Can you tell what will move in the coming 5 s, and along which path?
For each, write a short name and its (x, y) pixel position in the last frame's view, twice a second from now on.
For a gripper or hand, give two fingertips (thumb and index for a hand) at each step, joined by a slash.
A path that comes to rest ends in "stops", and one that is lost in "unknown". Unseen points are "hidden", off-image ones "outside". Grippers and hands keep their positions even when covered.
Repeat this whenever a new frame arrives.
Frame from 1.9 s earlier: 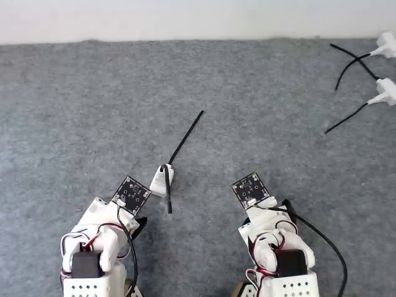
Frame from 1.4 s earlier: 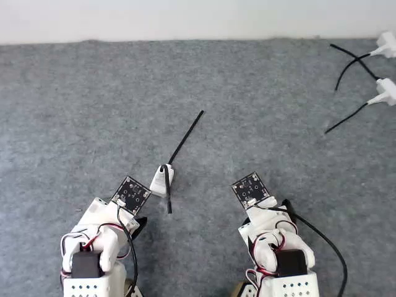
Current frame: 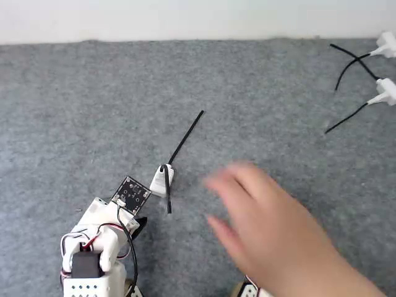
white plug with black cord: (165, 178) (170, 181) hidden hidden (215, 97) (226, 140) (235, 177) (236, 182) stops
right gripper: (254, 197)/(286, 199) (254, 197)/(286, 199) (254, 196)/(286, 198) (254, 196)/(286, 197) (254, 197)/(286, 198) (254, 197)/(286, 199) (254, 197)/(286, 199) (252, 197)/(284, 199) (249, 198)/(281, 198) (245, 199)/(277, 197) (220, 209)/(251, 197)
human hand: (208, 217)/(204, 181) (175, 192)/(176, 170) (160, 182)/(155, 165) (156, 183)/(147, 159) (187, 132)/(184, 113) (224, 137)/(224, 127) (255, 179)/(252, 170) outside outside outside outside

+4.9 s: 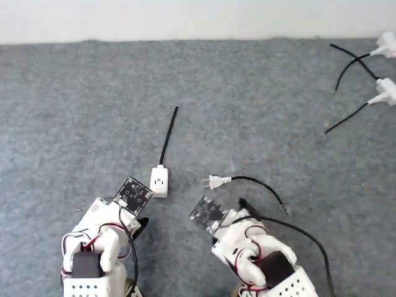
left gripper: (126, 196)/(148, 218) (98, 178)/(129, 192) (88, 166)/(131, 178) (89, 166)/(131, 178) (90, 166)/(132, 179) (87, 166)/(129, 179) (81, 167)/(124, 178) (77, 168)/(120, 178) stops
right gripper: (210, 213)/(241, 199) (257, 193)/(291, 191) (296, 178)/(353, 171) (260, 185)/(300, 168) (223, 193)/(247, 165) (213, 194)/(226, 164) (220, 191)/(227, 164) (225, 189)/(227, 165) (226, 195)/(224, 168) (227, 207)/(221, 173) (224, 205)/(219, 173)

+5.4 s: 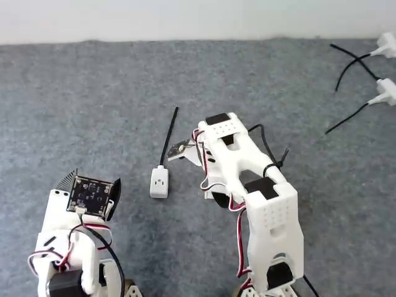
left gripper: (77, 168)/(121, 179) (78, 167)/(121, 179) (79, 167)/(122, 178) (79, 166)/(122, 178) (80, 166)/(123, 177) (86, 156)/(133, 169) (92, 146)/(143, 160) (99, 144)/(150, 160) (107, 149)/(155, 166) (111, 151)/(157, 169) (110, 148)/(154, 169)
right gripper: (222, 203)/(218, 173) (219, 196)/(217, 175) (216, 190)/(216, 176) (215, 188)/(215, 176) (215, 188)/(214, 176) (192, 183)/(193, 171) (169, 178)/(172, 167) (161, 177)/(164, 166) (162, 178)/(166, 168) (160, 179)/(166, 167) (152, 181)/(162, 161)

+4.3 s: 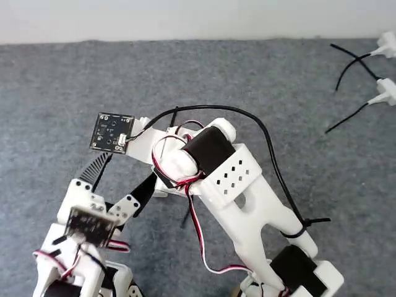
white plug with black cord: (178, 187) hidden hidden hidden hidden (122, 202) stops
left gripper: (112, 152)/(158, 169) (110, 149)/(155, 169) (109, 147)/(152, 168) (85, 157)/(122, 169) (46, 174)/(74, 170) (8, 191)/(26, 171) (0, 205)/(9, 176) (0, 217)/(0, 182) (0, 219)/(0, 181) (0, 230)/(0, 181) (0, 244)/(0, 186)
right gripper: (163, 179)/(167, 169) (155, 180)/(163, 163) (147, 181)/(160, 158) (143, 183)/(156, 158) (141, 184)/(152, 161) (139, 185)/(148, 164) (135, 194)/(142, 171) (130, 205)/(135, 178) (137, 203)/(125, 180) (136, 198)/(121, 182) (135, 195)/(124, 185)

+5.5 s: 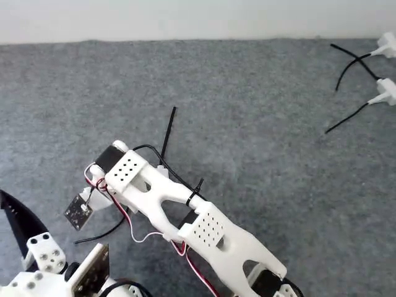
white plug with black cord: (123, 201) (121, 199) (121, 189) (106, 166) (80, 133) (81, 110) (106, 93) (118, 87) (119, 98) (119, 115) (119, 132)
left gripper: (0, 249)/(0, 189) (0, 252)/(3, 192) (0, 253)/(5, 193) (0, 251)/(7, 192) (0, 232)/(20, 183) (9, 192)/(61, 169) (51, 158)/(110, 156) (98, 143)/(156, 166) (112, 139)/(168, 170) (104, 134)/(158, 160) (96, 128)/(149, 149)
right gripper: (134, 194)/(125, 186) (134, 194)/(126, 185) (132, 186)/(124, 177) (116, 167)/(111, 156) (95, 144)/(96, 131) (98, 130)/(100, 116) (123, 116)/(129, 102) (133, 111)/(140, 96) (130, 121)/(137, 107) (125, 139)/(131, 126) (119, 156)/(124, 144)

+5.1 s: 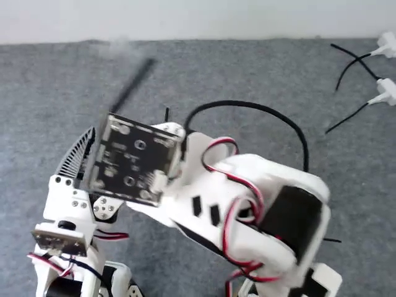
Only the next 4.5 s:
white plug with black cord: (119, 135) (150, 129) (156, 125) (159, 106) (164, 126) (168, 145) (157, 155) (150, 157) (148, 147) (133, 161)
left gripper: (94, 127)/(147, 147) (85, 126)/(146, 158) (92, 129)/(151, 161) (113, 137)/(167, 166) (105, 137)/(161, 170) (97, 138)/(155, 173) (98, 138)/(152, 171) (89, 141)/(142, 167) (69, 150)/(119, 161) (13, 166)/(54, 151)
right gripper: (118, 160)/(123, 147) (147, 157)/(152, 144) (157, 154)/(163, 142) (153, 135)/(159, 122) (150, 150)/(156, 138) (148, 166)/(153, 153) (144, 171)/(150, 158) (140, 172)/(145, 158) (133, 165)/(138, 152) (125, 175)/(130, 164)

